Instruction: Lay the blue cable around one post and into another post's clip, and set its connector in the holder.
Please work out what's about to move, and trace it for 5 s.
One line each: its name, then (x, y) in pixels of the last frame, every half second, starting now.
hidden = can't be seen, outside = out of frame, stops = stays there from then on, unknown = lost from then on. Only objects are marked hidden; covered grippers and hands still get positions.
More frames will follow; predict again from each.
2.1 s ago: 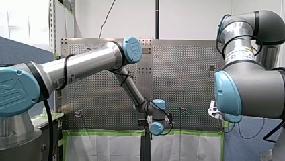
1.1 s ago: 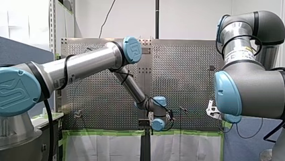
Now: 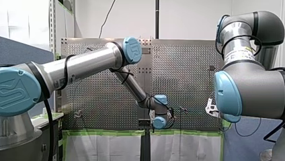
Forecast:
robot's left gripper: (172, 111) (173, 112) (174, 112) (173, 114) (171, 112) (170, 113) (169, 115) (170, 114) (167, 117) (169, 117) (170, 109)

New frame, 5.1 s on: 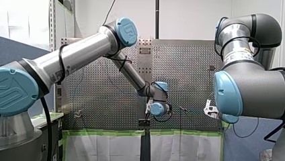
robot's left gripper: (170, 109) (168, 112) (171, 116) (172, 114) (172, 114) (169, 113) (168, 113) (166, 113) (165, 106) (159, 97) (154, 88)

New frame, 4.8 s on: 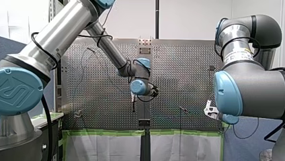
blue cable with connector: (127, 92) (127, 89) (127, 87) (126, 85) (127, 88) (128, 90) (129, 90) (130, 90) (132, 90) (133, 89) (134, 87)
robot's left gripper: (156, 92) (151, 83) (145, 75) (137, 71) (133, 81) (129, 88) (121, 97) stops
robot's right gripper: (215, 113) (214, 113) (213, 113) (213, 113) (212, 113) (212, 113) (215, 108) (213, 97) (208, 94) (205, 87) (202, 78)

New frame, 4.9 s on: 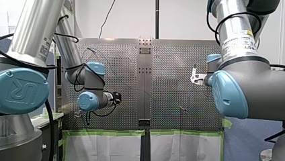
blue cable with connector: (134, 88) (135, 85) (136, 83) stops
robot's right gripper: (202, 79) (203, 72) (204, 68) (209, 68) (214, 70) (216, 68) (217, 69) (215, 68) (215, 69) (216, 68) (216, 70)

